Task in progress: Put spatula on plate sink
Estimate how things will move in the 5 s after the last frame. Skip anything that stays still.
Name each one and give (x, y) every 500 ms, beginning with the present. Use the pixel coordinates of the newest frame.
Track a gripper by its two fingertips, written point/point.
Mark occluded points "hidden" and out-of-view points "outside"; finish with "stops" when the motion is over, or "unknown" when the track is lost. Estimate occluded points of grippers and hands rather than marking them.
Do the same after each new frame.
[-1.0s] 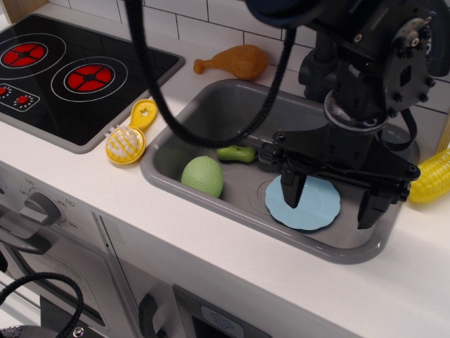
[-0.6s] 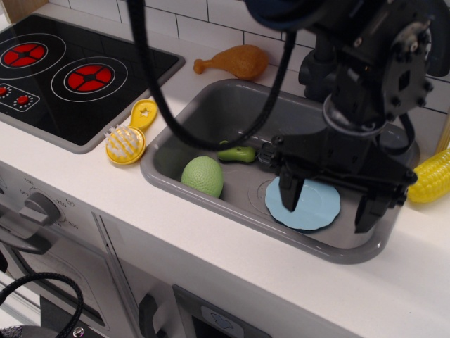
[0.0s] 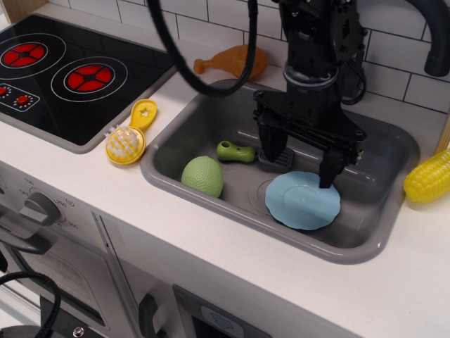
green-handled spatula: (255, 155) (255, 155) (255, 155) (246, 153) (234, 147) (231, 140) (231, 123) (264, 148) (300, 179) (306, 190) (303, 206)
black robot gripper: (271, 161)/(325, 187) (259, 143)/(288, 180) (236, 130)/(259, 165) (235, 135)/(254, 166) (234, 139)/(250, 162) (242, 144)/(247, 152) (244, 127)/(248, 134) (276, 151)/(282, 158) (309, 180)/(317, 186) (312, 189)/(324, 196) (304, 192)/(328, 205)

